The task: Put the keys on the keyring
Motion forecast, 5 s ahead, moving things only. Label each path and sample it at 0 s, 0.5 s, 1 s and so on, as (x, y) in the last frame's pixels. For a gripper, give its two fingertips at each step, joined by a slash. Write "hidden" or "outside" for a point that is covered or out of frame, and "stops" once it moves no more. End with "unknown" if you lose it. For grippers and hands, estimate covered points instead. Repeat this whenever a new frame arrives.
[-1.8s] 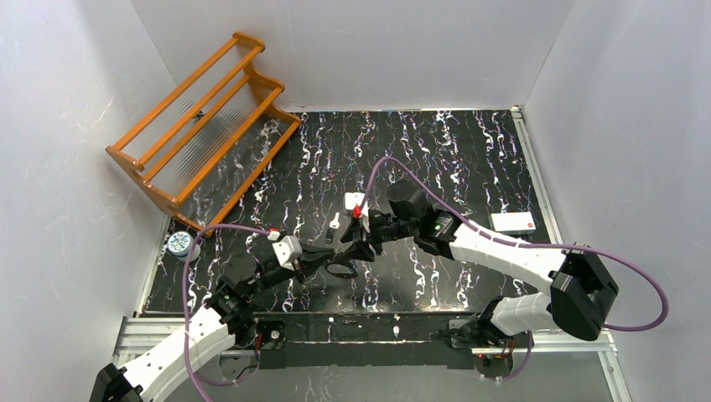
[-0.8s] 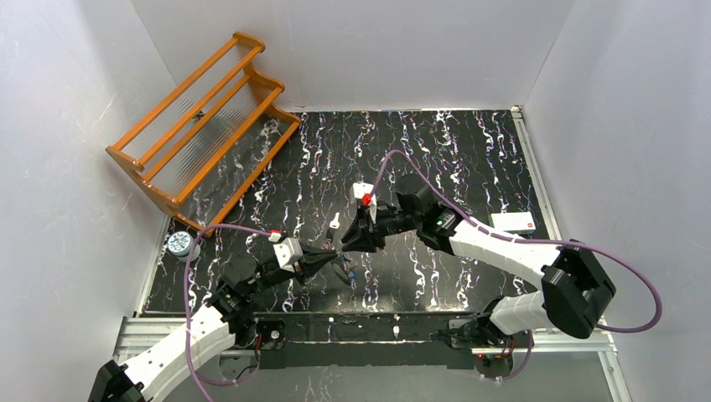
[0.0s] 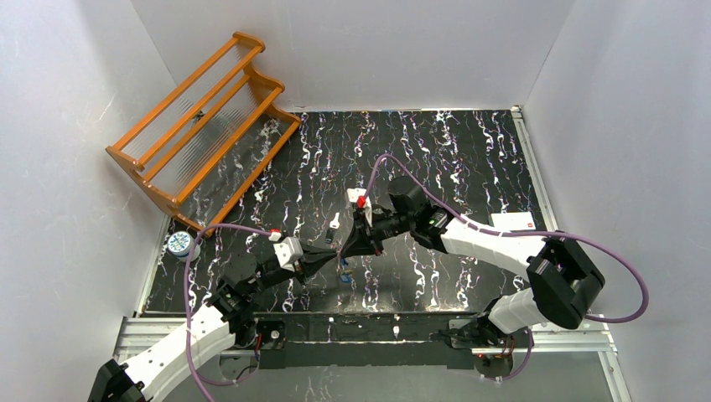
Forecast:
metal keyring plate: (341, 268) (342, 268) (343, 268) (344, 268) (344, 268) (342, 268) (335, 269) (329, 270) stops
robot's left gripper: (337, 252)/(338, 253) (332, 237)/(338, 251) (328, 245)/(332, 260) (338, 254)/(340, 261) (341, 255)/(341, 257) (337, 255)/(338, 256) stops

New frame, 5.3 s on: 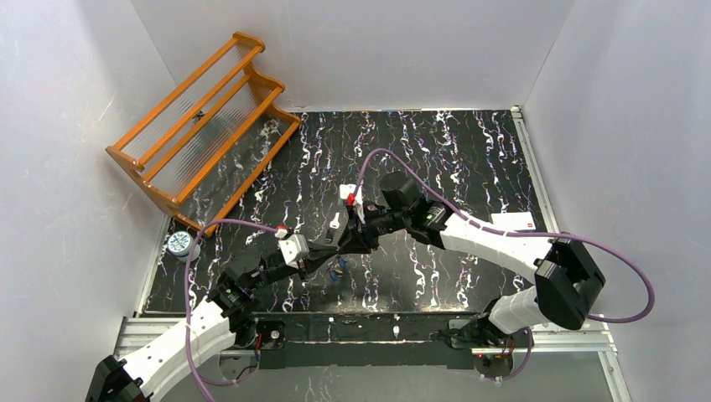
blue-tagged key: (334, 274) (332, 273) (335, 274) (340, 275) (345, 272) (347, 273) (346, 279) (345, 279) (347, 272) (350, 265) (353, 264)
robot's left gripper: (337, 248)/(338, 250) (337, 248)/(338, 250) (337, 248)/(338, 250) (337, 247)/(338, 249) (332, 234)/(341, 255) (334, 247)/(337, 256) (342, 250)/(344, 256) (343, 252)/(343, 254) (335, 245)/(336, 247) stops
robot's right gripper: (337, 251)/(337, 244) (338, 248)/(338, 248) (340, 253)/(340, 245) (340, 250)/(340, 250) (346, 246)/(346, 246) (345, 255)/(345, 255) (344, 255)/(344, 255) (345, 255)/(345, 253) (346, 248)/(348, 231) (338, 244)/(339, 235) (338, 243)/(338, 237)

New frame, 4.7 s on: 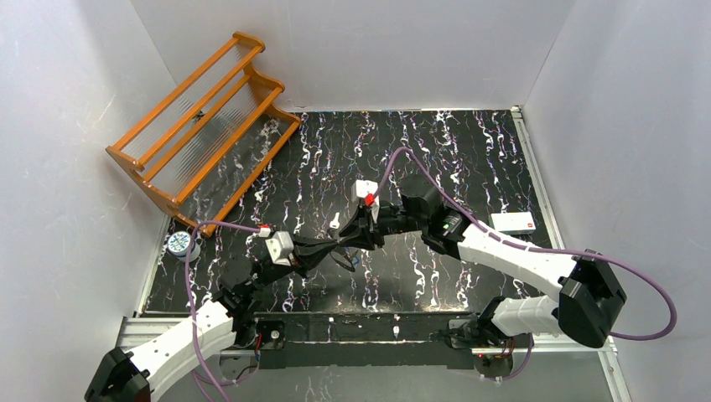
metal keyring plate: (342, 258) (342, 259) (361, 256) (380, 253) (387, 252) (383, 253) (378, 255) (374, 257) (371, 258) stops
blue-tagged key: (354, 262) (351, 265) (365, 265) (380, 264) (384, 266) (377, 272) (369, 278) (362, 284) stops
blue-tagged key: (352, 258) (347, 252) (363, 252) (380, 251) (387, 254) (381, 257) (376, 261) (371, 265) stops
yellow-tagged key: hidden hidden hidden (386, 260) (382, 263) (372, 271) (363, 279) (353, 287) (350, 291) stops
robot's left gripper: (337, 240)/(338, 242) (338, 242)/(339, 244) (327, 221)/(343, 250) (321, 217)/(342, 244) (315, 216)/(342, 233) (313, 224)/(341, 232) (315, 235)/(343, 236) (327, 247)/(352, 243) (341, 255)/(360, 248) (340, 257)/(358, 250) (337, 257)/(355, 251)
robot's right gripper: (338, 242)/(338, 235) (338, 242)/(338, 242) (347, 240)/(347, 240) (372, 237)/(372, 237) (386, 243)/(386, 243) (367, 246)/(367, 246) (358, 251)/(371, 227) (380, 235)/(403, 225) (380, 251)/(399, 251) (371, 245)/(386, 244) (370, 237)/(384, 234)

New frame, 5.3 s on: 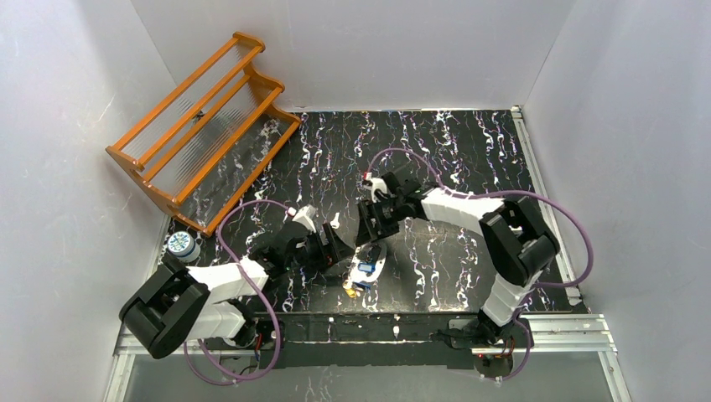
metal keyring plate: (368, 261) (367, 261) (367, 260) (365, 260) (363, 261) (363, 261) (363, 262) (362, 262) (352, 257) (349, 255) (358, 256)
robot's left gripper: (335, 256)/(353, 250) (332, 255)/(350, 248) (325, 252)/(344, 245) (317, 250)/(337, 243) (317, 252)/(337, 245) (326, 253)/(338, 249) (339, 252)/(349, 249) (342, 251)/(346, 251) (330, 256)/(334, 255) (324, 246)/(340, 241) (348, 247)/(360, 245)
robot's right gripper: (357, 244)/(371, 241) (343, 244)/(352, 242) (348, 240)/(358, 238) (352, 253)/(356, 252) (339, 251)/(345, 249) (348, 239)/(355, 237) (351, 241)/(358, 238) (357, 242)/(359, 241) (358, 243)/(363, 241) (357, 244)/(364, 241) (371, 274)/(375, 272)

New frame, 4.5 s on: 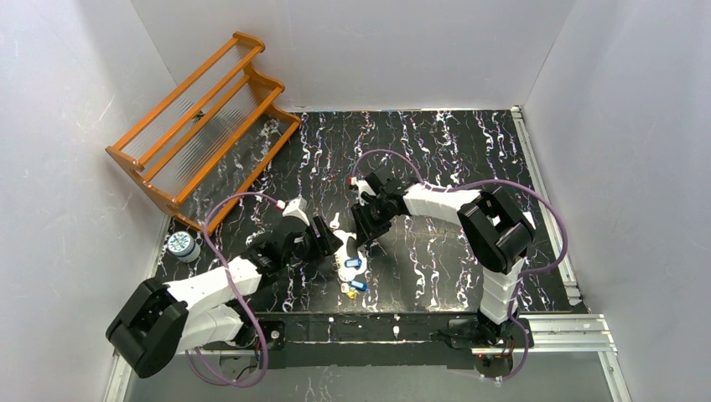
metal keyring plate: (349, 255) (358, 256) (368, 257) (368, 257) (367, 264) (366, 272) (365, 270) (364, 268) (359, 267) stops
blue-tagged key: (358, 285) (359, 286) (361, 286) (361, 287) (360, 291) (358, 297) (357, 298) (356, 299) (351, 299) stops
blue-tagged key: (352, 263) (359, 265) (366, 267) (367, 267) (365, 272) (362, 277) (360, 276) (358, 273) (352, 271) (348, 269) (354, 268)
robot's left gripper: (325, 246)/(341, 241) (350, 248)/(361, 246) (334, 237)/(350, 233) (336, 253)/(346, 249) (346, 259)/(350, 257) (351, 256)/(354, 255) (351, 258)/(352, 258) (348, 259)/(350, 258) (345, 257)/(346, 257) (329, 254)/(343, 250) (320, 258)/(332, 254)
robot's right gripper: (358, 244)/(365, 242) (371, 274)/(375, 273) (366, 248)/(376, 244) (366, 232)/(373, 229) (371, 250)/(377, 249) (359, 244)/(366, 241) (350, 252)/(356, 250) (352, 251)/(352, 251) (350, 241)/(350, 241) (349, 246)/(356, 242) (339, 252)/(348, 246)

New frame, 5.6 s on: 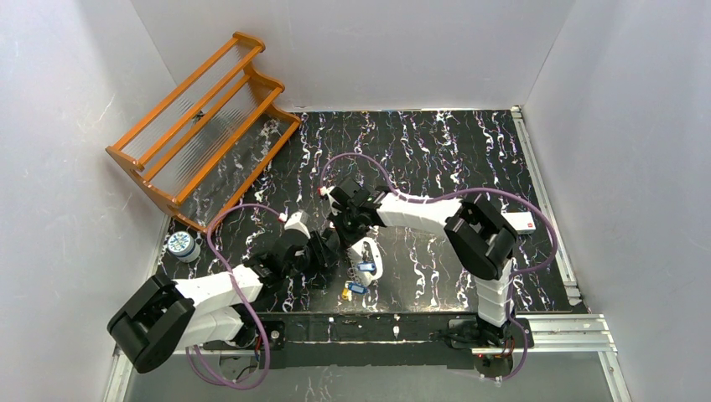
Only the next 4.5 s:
metal keyring plate: (366, 260) (362, 260) (359, 261) (355, 263) (351, 265) (350, 267) (356, 269) stops
blue-tagged key: (355, 288) (353, 292) (350, 297) (346, 297) (342, 297) (331, 292) (327, 288) (327, 288) (328, 288) (326, 295)
blue-tagged key: (366, 267) (362, 268) (359, 270) (354, 271) (349, 272) (345, 273) (350, 274) stops
yellow-tagged key: (347, 293) (346, 293) (345, 293) (340, 292) (333, 290) (325, 279) (324, 269) (324, 272) (323, 275) (324, 282)
robot's left gripper: (329, 258)/(337, 255) (338, 256)/(346, 254) (340, 254)/(350, 251) (343, 250)/(345, 249) (339, 248)/(340, 247) (334, 245)/(336, 245) (315, 251)/(335, 244) (324, 252)/(342, 247) (338, 257)/(346, 255) (336, 265)/(345, 262)
robot's right gripper: (344, 247)/(344, 247) (344, 241)/(344, 241) (342, 242)/(342, 242) (342, 242)/(342, 242) (344, 238)/(344, 238) (346, 239)/(346, 239) (362, 245)/(366, 244) (362, 240)/(376, 235) (374, 255)/(385, 255) (362, 242)/(371, 242)

